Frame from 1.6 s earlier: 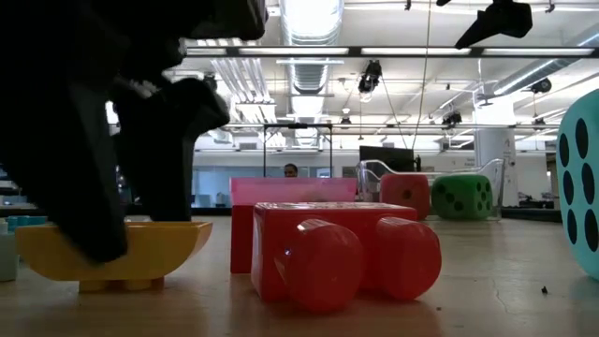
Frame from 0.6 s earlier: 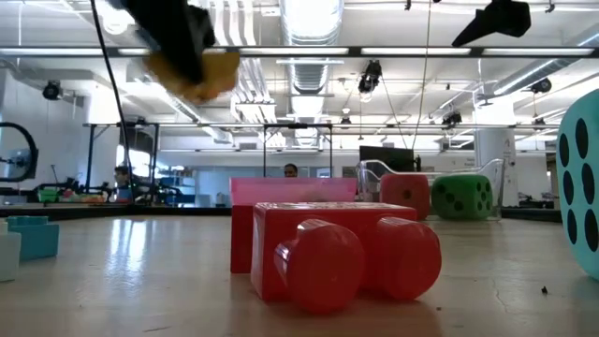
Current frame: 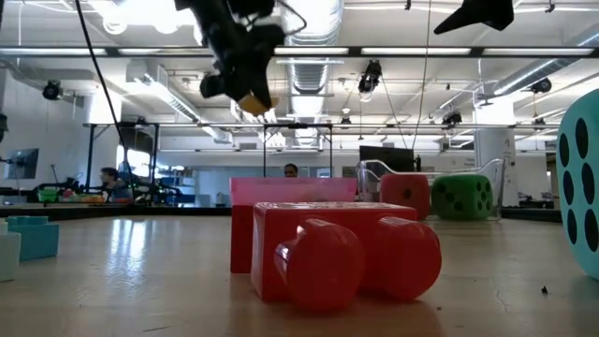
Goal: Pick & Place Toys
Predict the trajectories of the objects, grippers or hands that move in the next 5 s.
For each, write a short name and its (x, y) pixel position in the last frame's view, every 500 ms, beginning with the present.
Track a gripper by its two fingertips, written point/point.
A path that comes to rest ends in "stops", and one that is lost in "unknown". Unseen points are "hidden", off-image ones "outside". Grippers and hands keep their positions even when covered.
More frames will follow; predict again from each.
yellow curved toy block: (256, 102) (268, 123) (279, 147) (275, 165) (275, 170) (277, 180) (278, 189) (279, 192) stops
robot's left gripper: (259, 112)/(268, 106) (269, 137)/(276, 133) (277, 157)/(284, 152) (269, 178)/(279, 176) (269, 178)/(281, 174) (276, 188)/(284, 186) (277, 202)/(285, 200) (269, 204)/(288, 199) (274, 173)/(299, 160) (276, 83)/(302, 40) outside
robot's right gripper: outside/(433, 32) outside/(433, 36) outside/(432, 39) (400, 2)/(428, 44) outside/(424, 43) outside/(424, 42) outside/(424, 42) outside/(424, 41) outside/(423, 37) outside/(461, 34) outside/(483, 60)

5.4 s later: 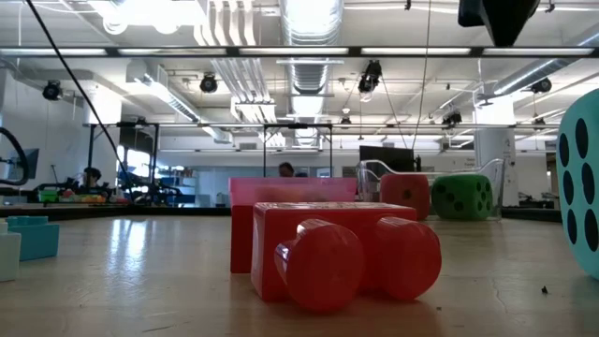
teal foam die: (593, 184) (593, 184) (593, 184) (593, 184) (593, 184) (593, 184) (594, 170) (595, 166) (595, 165) (520, 52) (412, 66)
robot's right gripper: outside/(507, 42) outside/(521, 34) outside/(592, 35) outside/(587, 69) outside/(568, 104) outside outside outside outside (526, 4)/(519, 54) (411, 41)/(416, 53)

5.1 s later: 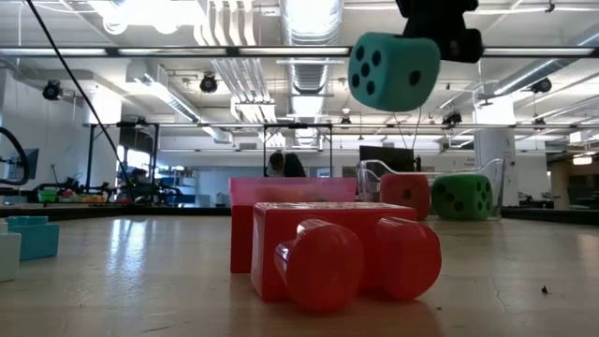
teal foam die: (394, 72) (393, 105) (403, 117) (403, 121) (403, 124) (398, 137) (398, 148) stops
clear plastic bin: (431, 192) (431, 192) (431, 192) (431, 192) (431, 192) (431, 192) (431, 192) (424, 192) (418, 192) stops
red foam die: (404, 197) (404, 197) (404, 197) (404, 197) (404, 197) (403, 195) (402, 196) (397, 197) (392, 197) stops
robot's right gripper: (404, 46)/(408, 55) (404, 82)/(405, 83) (414, 94)/(414, 94) (416, 99)/(416, 99) (412, 101)/(412, 102) (410, 114)/(410, 114) (406, 129)/(406, 129) (407, 139)/(407, 140) (407, 141)/(407, 141) (407, 141)/(407, 141) (399, 133)/(410, 139)

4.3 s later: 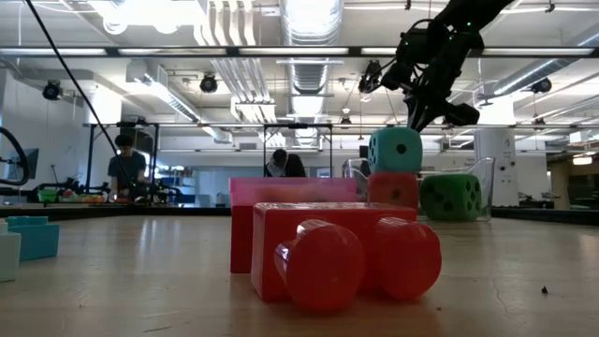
robot's left gripper: outside outside outside outside outside (156, 74)/outside (273, 106)/(264, 58) (276, 143)/(241, 110) (285, 208)/(241, 215) (279, 246)/(250, 267) (275, 251)/(264, 258)
robot's right gripper: (407, 141)/(407, 141) (406, 139)/(408, 140) (392, 128)/(415, 141) (388, 123)/(419, 142) (418, 59)/(446, 87) (432, 14)/(459, 53) outside/(456, 36) outside/(453, 26) stops

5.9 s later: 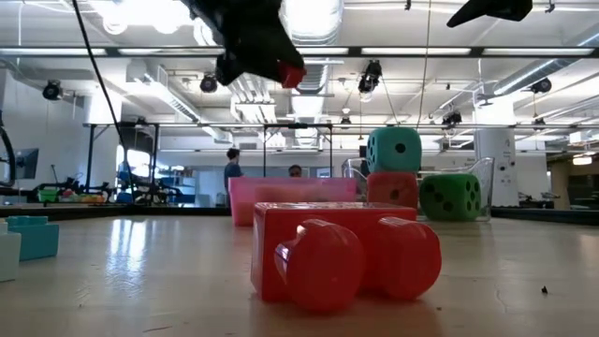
small red toy block: (290, 73) (282, 143) (284, 175) (272, 181) (268, 183) (267, 181) (269, 169) (263, 184) hidden hidden hidden
robot's left gripper: (294, 80)/(300, 67) (283, 149)/(291, 141) (282, 179)/(291, 174) (268, 192)/(277, 188) (267, 192)/(277, 188) (259, 194)/(280, 184) (267, 178)/(282, 165) (267, 176)/(286, 161) (262, 152)/(275, 135) (182, 135)/(145, 111) (90, 170)/(65, 137)

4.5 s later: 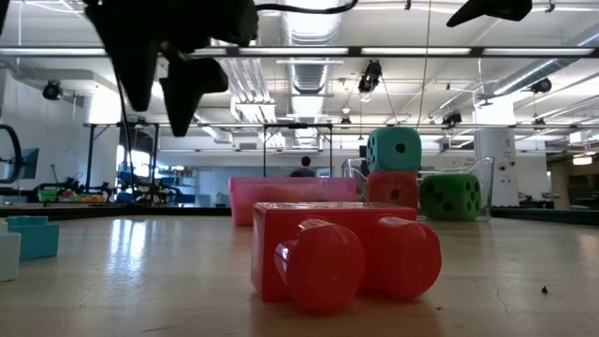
teal toy block: (25, 239) (25, 239) (25, 239) (25, 239) (33, 239) (53, 240) (84, 239) (112, 237) (115, 237) (142, 234) (175, 229)
robot's left gripper: (182, 135)/(145, 111) (90, 170)/(65, 137) (45, 199)/(41, 170) (31, 227)/(28, 202) outside outside (59, 259)/(68, 245) (87, 257)/(109, 236) (112, 263)/(150, 252) (128, 263)/(146, 257) (198, 203)/(215, 194)

